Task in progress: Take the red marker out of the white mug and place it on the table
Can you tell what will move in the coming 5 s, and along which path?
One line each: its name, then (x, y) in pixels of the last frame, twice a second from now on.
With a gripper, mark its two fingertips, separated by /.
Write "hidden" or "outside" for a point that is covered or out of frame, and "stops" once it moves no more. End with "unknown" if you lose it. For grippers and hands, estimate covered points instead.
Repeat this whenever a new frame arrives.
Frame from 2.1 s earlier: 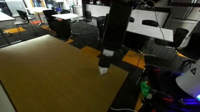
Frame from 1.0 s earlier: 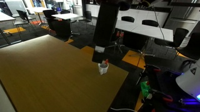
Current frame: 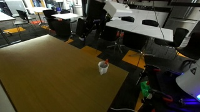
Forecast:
gripper: (95, 40)/(82, 44) (98, 37)/(85, 42) (97, 37)/(83, 41) (99, 38)/(85, 41) (107, 41)/(93, 42) (111, 47)/(98, 45) (109, 51)/(97, 50) (105, 52)/(94, 51) (106, 57)/(96, 55) (109, 60)/(100, 58) (109, 60)/(100, 58)

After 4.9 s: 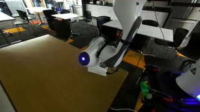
gripper: (109, 60)/(100, 58) (110, 60)/(101, 58) (112, 60)/(103, 58) (112, 62)/(104, 59) (111, 62)/(103, 59) (109, 62)/(103, 60) (108, 62)/(104, 60) (107, 61)/(105, 61) (106, 61)/(105, 61) (106, 61)/(104, 60) (107, 59)/(105, 58)

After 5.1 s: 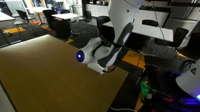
gripper: (108, 58)/(106, 57) (108, 53)/(106, 52) (104, 50)/(102, 49) (93, 49)/(91, 48) (82, 52)/(79, 51) (76, 55)/(74, 55) (74, 57)/(71, 57) (62, 62)/(59, 62) (52, 69)/(48, 70) (51, 73)/(47, 75) (55, 82)/(52, 85)

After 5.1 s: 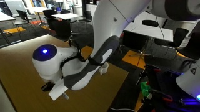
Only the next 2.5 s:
red marker: (62, 92) (66, 98) hidden (64, 104) stops
gripper: (57, 85)/(54, 87) (62, 92)/(59, 94) (64, 94)/(60, 97) (65, 88)/(55, 96) (58, 77)/(44, 85) (56, 76)/(43, 83)

